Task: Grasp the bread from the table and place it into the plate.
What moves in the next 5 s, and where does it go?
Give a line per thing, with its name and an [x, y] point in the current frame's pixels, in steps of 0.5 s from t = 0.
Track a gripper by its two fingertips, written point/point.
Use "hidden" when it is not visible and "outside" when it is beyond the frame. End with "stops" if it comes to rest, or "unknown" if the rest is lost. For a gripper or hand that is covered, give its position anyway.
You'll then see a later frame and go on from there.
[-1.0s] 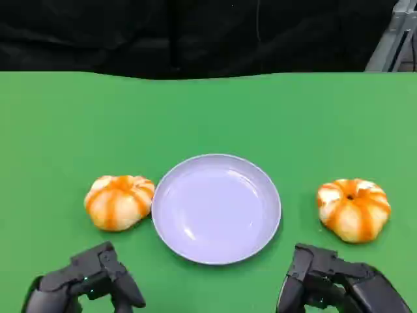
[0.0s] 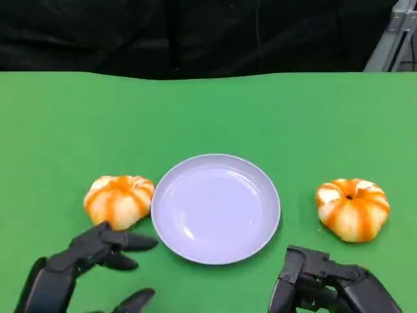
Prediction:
orange striped bread bun: [119, 202] [119, 202] [119, 202] [120, 201] [137, 178] [163, 177] [187, 200] [211, 223] [215, 227] [210, 230] [214, 228]
left gripper: [152, 291]/[156, 243] [135, 242]/[134, 157] [135, 233]/[133, 170] [130, 230]/[126, 184] [139, 210]/[141, 170] [160, 205]/[169, 162] [182, 219]/[196, 170] [205, 233]/[224, 179] [209, 227]/[229, 166] [212, 229]/[226, 166] [148, 290]/[159, 258]
right gripper: [336, 312]/[308, 307] [327, 312]/[298, 305] [331, 312]/[302, 307] [337, 312]/[308, 309] [338, 312]/[309, 309] [337, 312]/[309, 309] [336, 312]/[308, 309] stops

